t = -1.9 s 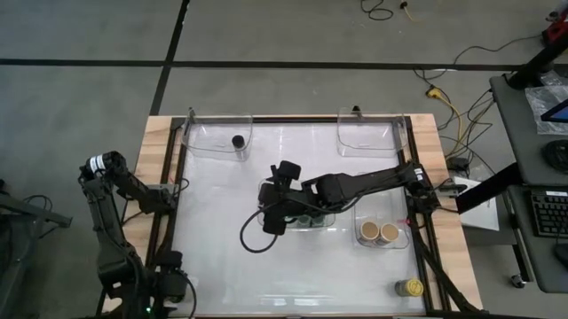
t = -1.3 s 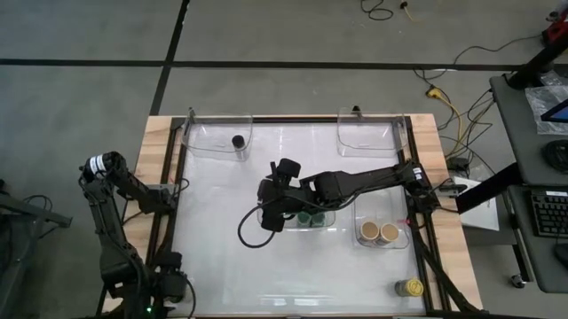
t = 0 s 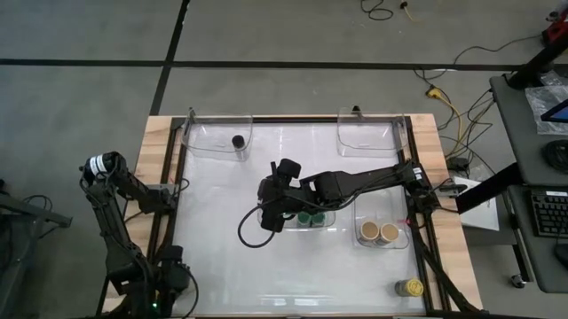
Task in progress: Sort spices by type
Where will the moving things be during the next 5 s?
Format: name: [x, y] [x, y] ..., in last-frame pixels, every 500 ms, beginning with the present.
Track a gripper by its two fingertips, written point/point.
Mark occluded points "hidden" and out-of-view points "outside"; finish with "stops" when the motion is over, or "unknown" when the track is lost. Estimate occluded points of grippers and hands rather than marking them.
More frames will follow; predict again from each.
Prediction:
robot's left gripper: [184, 275]/[181, 293] [186, 267]/[185, 280] [194, 246]/[196, 257] [204, 216]/[209, 225] [208, 190]/[216, 196] [212, 170]/[219, 175] [214, 159]/[222, 164] [209, 152]/[217, 157] [207, 129]/[216, 133] [211, 134]/[219, 138] [216, 138]/[225, 141]
robot's right gripper: [259, 202]/[267, 179] [259, 202]/[267, 178] [261, 199]/[269, 175] [266, 182]/[271, 158] [270, 144]/[272, 122] [275, 132]/[278, 111] [280, 129]/[283, 108] [282, 129]/[284, 108] [287, 131]/[290, 110] [290, 133]/[295, 112] [291, 133]/[295, 113]

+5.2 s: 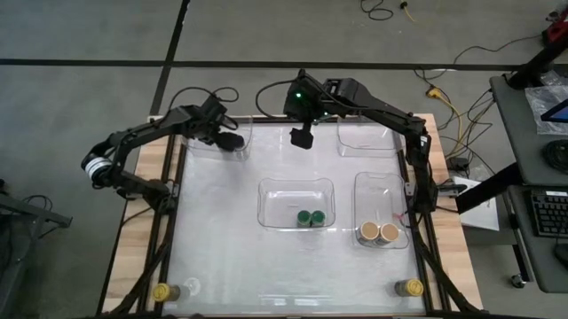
robot's left gripper: [218, 140]/[226, 143] [222, 143]/[230, 146] [220, 142]/[232, 146] [219, 133]/[231, 136] [229, 149]/[239, 157] [217, 201]/[221, 216] [201, 241]/[206, 256] [181, 266]/[188, 281] [162, 278]/[174, 297] [157, 282]/[166, 304] [157, 284]/[164, 302]
robot's right gripper: [290, 133]/[295, 113] [291, 135]/[295, 114] [292, 137]/[296, 117] [291, 140]/[295, 119] [276, 163]/[280, 142] [264, 191]/[270, 169] [255, 228]/[262, 204] [258, 243]/[266, 218] [259, 236]/[265, 211] [266, 235]/[268, 210] [261, 226]/[267, 202]

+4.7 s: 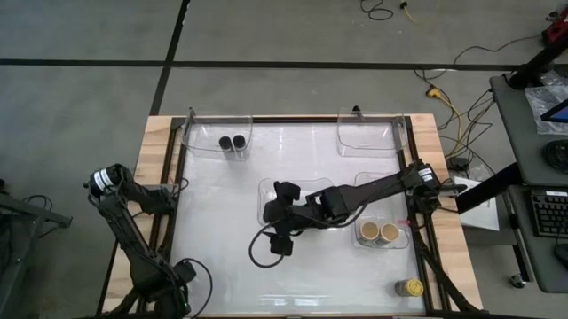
yellow-capped spice jar: hidden hidden hidden [211, 206] hidden hidden hidden [296, 159] [290, 162] [278, 164] [276, 165]
robot's left gripper: [159, 284]/[167, 304] [158, 281]/[163, 296] [176, 255]/[177, 269] [200, 208]/[200, 221] [211, 171]/[212, 183] [245, 155]/[245, 167] [266, 154]/[267, 165] [282, 153]/[283, 164] [281, 154]/[281, 166] [272, 156]/[272, 167] [273, 154]/[274, 169]
robot's right gripper: [264, 231]/[268, 207] [260, 223]/[267, 199] [261, 222]/[270, 199] [292, 230]/[302, 208] [302, 202]/[308, 179] [311, 172]/[316, 153] [319, 171]/[326, 154] [327, 165]/[335, 150] stops

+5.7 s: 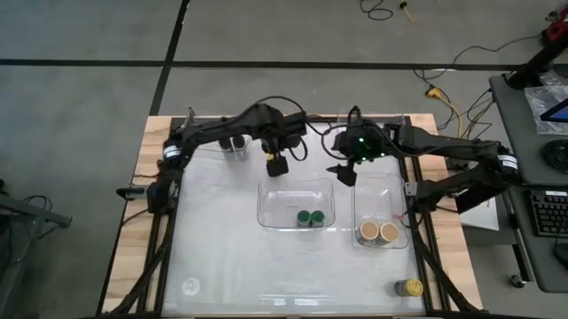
robot's left gripper: [275, 147]/[278, 162] [253, 143]/[261, 155] [258, 150]/[259, 151] [260, 153]/[260, 153] [265, 157]/[265, 157] [273, 157]/[273, 157] [279, 152]/[279, 152] [260, 131]/[260, 131] [243, 163]/[243, 163] [239, 201]/[239, 203] [246, 203]/[247, 213]
robot's right gripper: [327, 168]/[331, 149] [309, 167]/[314, 148] [311, 173]/[316, 155] [314, 179]/[319, 161] [314, 178]/[319, 161] [312, 177]/[317, 160] [305, 177]/[308, 159] [290, 173]/[289, 153] [283, 170]/[279, 153] stops

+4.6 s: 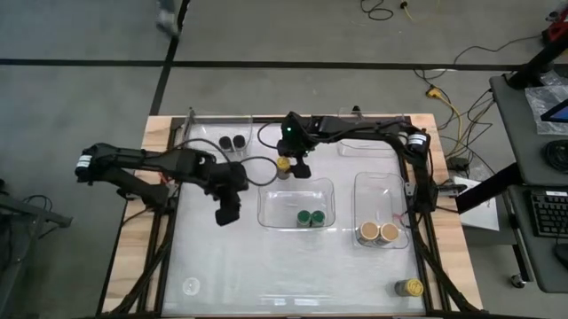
yellow-capped spice jar: [283, 167] [283, 167] [289, 158] [296, 149] [327, 134] [349, 130] [350, 134] [347, 139] stops
robot's left gripper: [239, 202]/[240, 205] [247, 203]/[248, 213] [249, 204]/[250, 215] [252, 199]/[251, 210] [258, 194]/[256, 205] [259, 194]/[257, 204] [261, 192]/[259, 202] [265, 189]/[264, 200] [265, 187]/[264, 198] [266, 184]/[265, 195] [271, 181]/[269, 192]
robot's right gripper: [284, 171]/[280, 155] [284, 171]/[279, 157] [281, 169]/[277, 158] [287, 158]/[285, 146] [326, 132]/[327, 119] [350, 129]/[353, 118] [350, 132]/[353, 122] [346, 137]/[348, 128] [347, 139]/[349, 129] [347, 139]/[351, 126] [345, 131]/[351, 118]

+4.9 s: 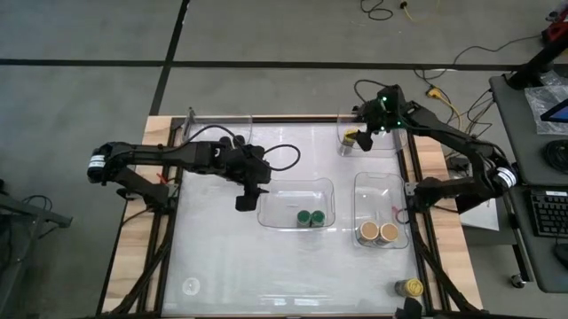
yellow-capped spice jar: [409, 288] [409, 288] [409, 288] [409, 288] [409, 288] hidden hidden hidden [409, 288] [409, 289] [402, 297]
robot's left gripper: [270, 180]/[268, 191] [275, 179]/[273, 190] [266, 180]/[265, 190] [260, 179]/[260, 187] [264, 187]/[265, 193] [277, 207]/[276, 213] [279, 208]/[279, 214] [279, 209]/[279, 215] [278, 212]/[278, 218] [273, 216]/[273, 222] [265, 216]/[264, 223]
robot's right gripper: [346, 133]/[351, 120] [339, 138]/[343, 122] [341, 175]/[345, 157] [365, 240]/[371, 223] [389, 299]/[399, 280] [408, 303]/[425, 285] [412, 299]/[428, 281] [410, 297]/[424, 281] [408, 301]/[420, 286] [411, 300]/[420, 289] [381, 309]/[388, 297]

